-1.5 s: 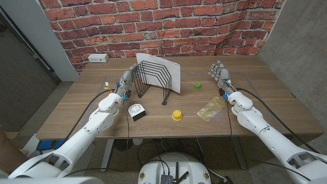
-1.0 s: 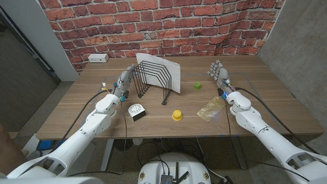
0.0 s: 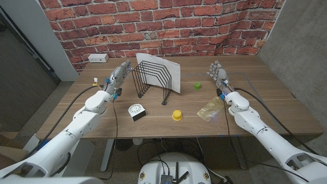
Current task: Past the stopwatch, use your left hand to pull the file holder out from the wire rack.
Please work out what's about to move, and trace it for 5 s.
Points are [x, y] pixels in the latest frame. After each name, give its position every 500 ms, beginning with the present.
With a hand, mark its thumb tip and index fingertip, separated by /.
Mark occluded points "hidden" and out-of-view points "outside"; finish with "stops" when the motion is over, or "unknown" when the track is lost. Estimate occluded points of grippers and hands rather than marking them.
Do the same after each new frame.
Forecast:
left robot hand: [125, 66]/[129, 60] [124, 59]/[129, 53] [124, 52]/[129, 47] [130, 44]/[134, 39] [141, 42]/[144, 36] [148, 44]/[152, 35] [151, 47]/[157, 37] [152, 50]/[160, 41] [152, 55]/[162, 45] [153, 57]/[163, 48] [155, 59]/[164, 51]

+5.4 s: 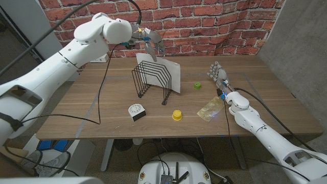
white paper sheet: [159, 73] [159, 73] [159, 73] [159, 73] [159, 73] [159, 73] [159, 72] [158, 70] [156, 67] [155, 63] [154, 58]
left robot hand: [156, 61]/[165, 53] [157, 63]/[164, 55] [158, 64]/[163, 58] [158, 63]/[162, 59] [159, 62]/[162, 59] [159, 61]/[161, 59] [159, 59]/[161, 58] [158, 57]/[160, 55] [157, 53]/[159, 51] [156, 48]/[158, 47] [154, 43]/[156, 41]

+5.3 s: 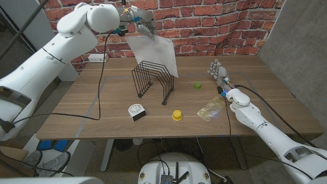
white paper sheet: [153, 56] [151, 52] [150, 48] [148, 44] [147, 41] [143, 39] [138, 36] [131, 34] [125, 36] [123, 41] [123, 47]
left robot hand: [153, 39]/[155, 38] [149, 35]/[151, 34] [145, 31]/[147, 29] [141, 29]/[142, 27] [137, 29]/[138, 26] [131, 28]/[131, 26] [123, 28]/[122, 26] [112, 27]/[111, 25] [105, 30]/[105, 28] [104, 38]/[103, 36] [106, 45]/[105, 44]

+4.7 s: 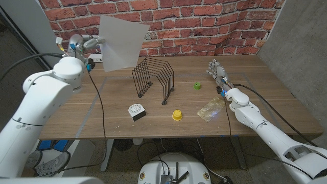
white paper sheet: [123, 44] [123, 49] [124, 54] [123, 58] [122, 62] [120, 64] [119, 65] [118, 66] [117, 67] [118, 69] [120, 73]
left robot hand: [105, 41]/[104, 39] [107, 48]/[106, 47] [109, 55]/[108, 54] [109, 61]/[108, 60] [108, 66]/[107, 65] [108, 69]/[107, 68] [109, 72]/[108, 72] [109, 75]/[108, 75] [109, 77]/[109, 77] [110, 80]/[110, 79] [112, 83]/[112, 83]

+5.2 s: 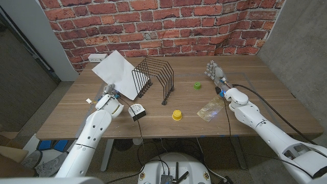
white paper sheet: [121, 74] [122, 80] [122, 84] [122, 85] [122, 86] stops
left robot hand: [113, 84]/[112, 84] [114, 85]/[114, 84] [113, 84]/[115, 85] [112, 81]/[115, 86] [111, 79]/[115, 85] [111, 78]/[115, 83] [111, 76]/[115, 82] [109, 73]/[114, 77] [110, 66]/[114, 71] [115, 63]/[118, 68] [118, 61]/[120, 65]

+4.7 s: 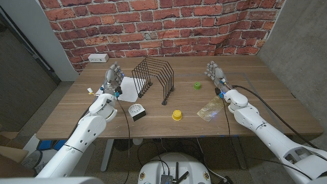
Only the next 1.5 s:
left robot hand: [116, 62]/[119, 66] [119, 60]/[121, 64] [121, 59]/[122, 63] [122, 59]/[123, 63]

